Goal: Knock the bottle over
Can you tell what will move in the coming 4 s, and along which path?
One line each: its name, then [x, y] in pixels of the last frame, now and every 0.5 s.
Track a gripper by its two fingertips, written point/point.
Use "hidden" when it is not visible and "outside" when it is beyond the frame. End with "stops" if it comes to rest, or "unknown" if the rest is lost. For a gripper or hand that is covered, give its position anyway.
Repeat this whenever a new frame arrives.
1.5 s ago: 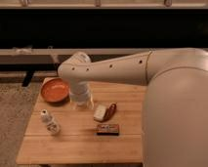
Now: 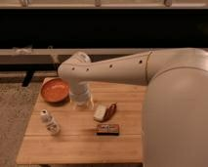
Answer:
robot's right gripper: [72, 110]/[93, 108] [72, 110]/[93, 108] [72, 109]/[93, 107] [57, 103]/[78, 99] [29, 109]/[52, 101] [24, 119]/[47, 108] [32, 120]/[54, 109] [34, 120]/[55, 110] [43, 116]/[64, 107]

